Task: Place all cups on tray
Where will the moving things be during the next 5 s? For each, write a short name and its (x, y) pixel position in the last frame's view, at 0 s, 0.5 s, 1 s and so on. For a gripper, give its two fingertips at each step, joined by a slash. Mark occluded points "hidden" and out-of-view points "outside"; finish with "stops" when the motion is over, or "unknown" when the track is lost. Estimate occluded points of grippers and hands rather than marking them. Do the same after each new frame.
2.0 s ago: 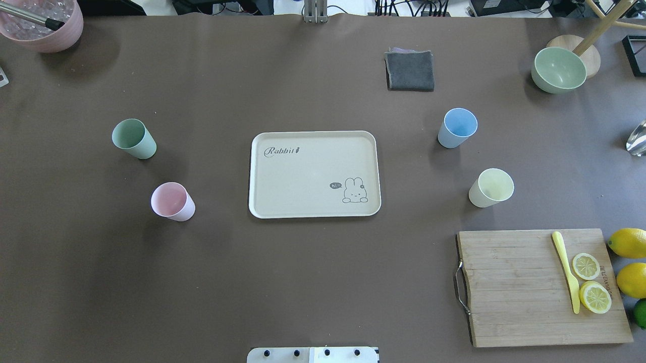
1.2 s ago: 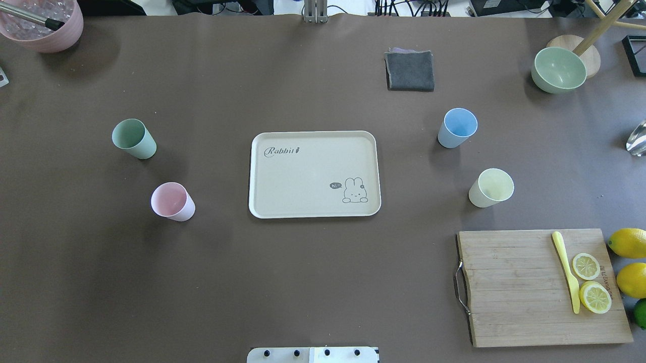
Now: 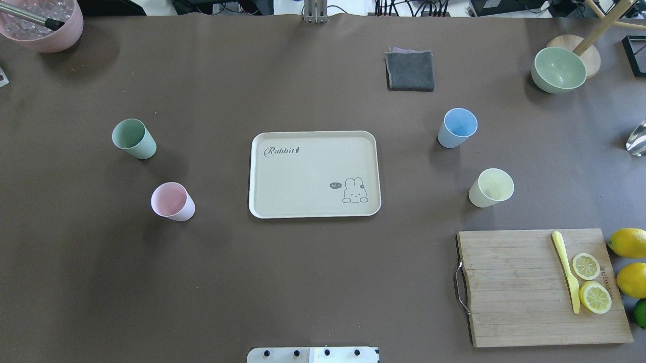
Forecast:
robot's right gripper: outside outside outside outside outside outside (552, 135)/(589, 134) (505, 162)/(542, 161) (505, 180)/(542, 179) (497, 188)/(534, 187) (496, 188)/(530, 187)

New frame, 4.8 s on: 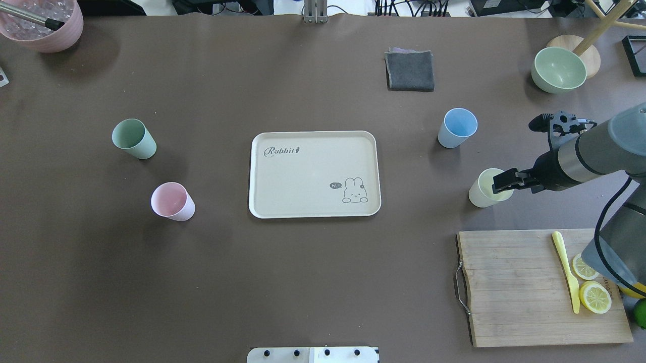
pale yellow cup: (492, 188) (490, 188) (487, 186) (445, 168) (393, 169) (368, 179) (360, 187) stops
robot's left gripper: outside outside outside outside outside outside outside outside outside (43, 146)/(84, 140) (118, 176)/(157, 172)
robot's right gripper: (495, 188)/(531, 187) (496, 187)/(522, 187) (492, 183)/(493, 183) (460, 164)/(462, 164) (398, 171)/(400, 171) (376, 179)/(377, 179) (373, 184)/(375, 184) (364, 185)/(381, 184) (366, 164)/(405, 166) (413, 138)/(455, 141) (448, 121)/(490, 123)

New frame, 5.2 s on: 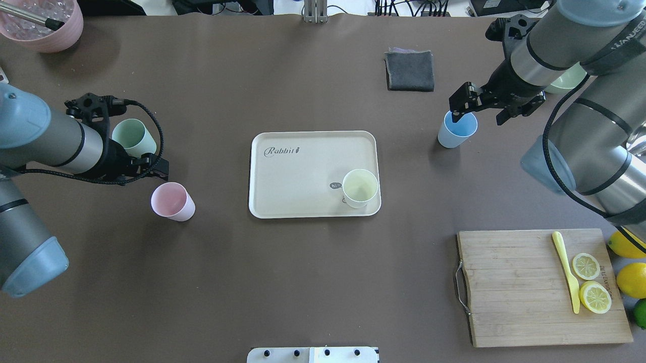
pink cup: (173, 202) (173, 202) (173, 202) (173, 202) (176, 199) (200, 191) (256, 180) (276, 184) stops
robot's left gripper: (130, 183)/(169, 180) (139, 190)/(175, 188) (147, 195)/(180, 194) (152, 199)/(176, 198) (164, 200)/(165, 200) (194, 184)/(195, 184) (249, 176)/(251, 176) (265, 189)/(266, 188) (253, 187)/(277, 184) (218, 165)/(257, 158) (188, 148)/(227, 139)
robot's right gripper: (457, 119)/(498, 120) (463, 116)/(505, 118) (469, 112)/(511, 114) (473, 111)/(515, 113) (474, 109)/(516, 112) (477, 108)/(519, 110) (477, 108)/(519, 110) (476, 108)/(518, 110) (479, 104)/(521, 105) (479, 96)/(520, 94) (460, 116)/(496, 111)

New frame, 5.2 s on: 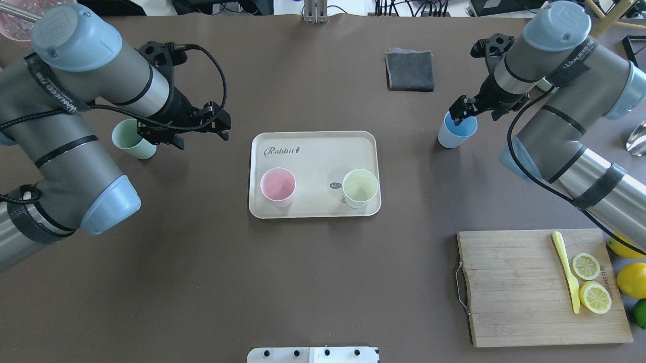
blue cup: (457, 127) (457, 127) (455, 126) (429, 119) (403, 112) (367, 121) (361, 130) (354, 138) stops
robot's left gripper: (186, 146)/(226, 138) (185, 146)/(225, 138) (184, 145)/(224, 137) (184, 144)/(224, 136) (171, 135)/(212, 129) (131, 122)/(171, 120) (122, 121)/(163, 118) (119, 120)/(160, 117) (85, 118)/(126, 120) (72, 113)/(110, 118) (82, 119)/(118, 123)
robot's right gripper: (459, 120)/(495, 115) (462, 125)/(496, 120) (465, 123)/(478, 122) (463, 113)/(464, 113) (423, 110)/(424, 110) (376, 122)/(377, 122) (369, 138)/(371, 138) (367, 137)/(369, 137) (358, 116)/(389, 119) (377, 110)/(418, 115) (394, 104)/(435, 109)

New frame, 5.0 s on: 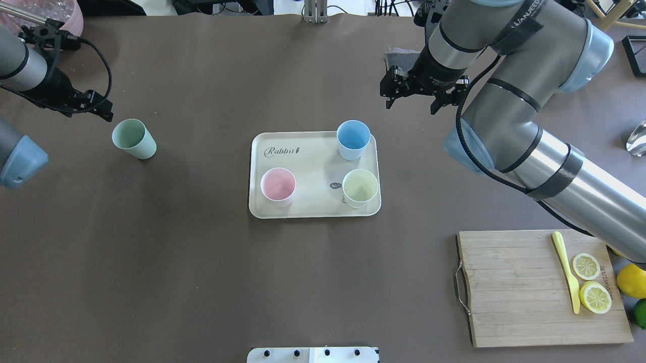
green cup: (134, 138) (136, 137) (137, 135) (152, 118) (195, 108) (249, 135) (274, 148) (274, 146) (273, 143) stops
robot's left gripper: (84, 120)/(120, 124) (104, 130)/(137, 133) (121, 134)/(129, 135) (132, 120)/(133, 120) (196, 110)/(197, 110) (254, 141)/(255, 141) (262, 151)/(263, 151) (261, 146)/(262, 146) (255, 136)/(264, 135) (183, 108)/(222, 105) (60, 65)/(102, 66)
robot's right gripper: (395, 104)/(436, 108) (401, 101)/(442, 106) (408, 98)/(449, 103) (416, 97)/(457, 103) (432, 97)/(474, 101) (449, 98)/(491, 100) (455, 98)/(497, 100) (455, 98)/(497, 100) (457, 98)/(498, 100) (490, 97)/(531, 99) (603, 122)/(644, 117)

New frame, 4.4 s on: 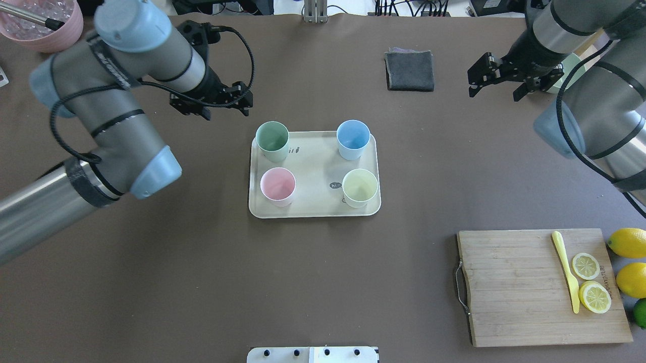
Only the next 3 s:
robot's left gripper: (216, 118)/(246, 115) (100, 78)/(141, 76) outside outside outside outside outside
robot's right gripper: (472, 95)/(514, 98) (565, 116)/(607, 113) outside outside outside stops

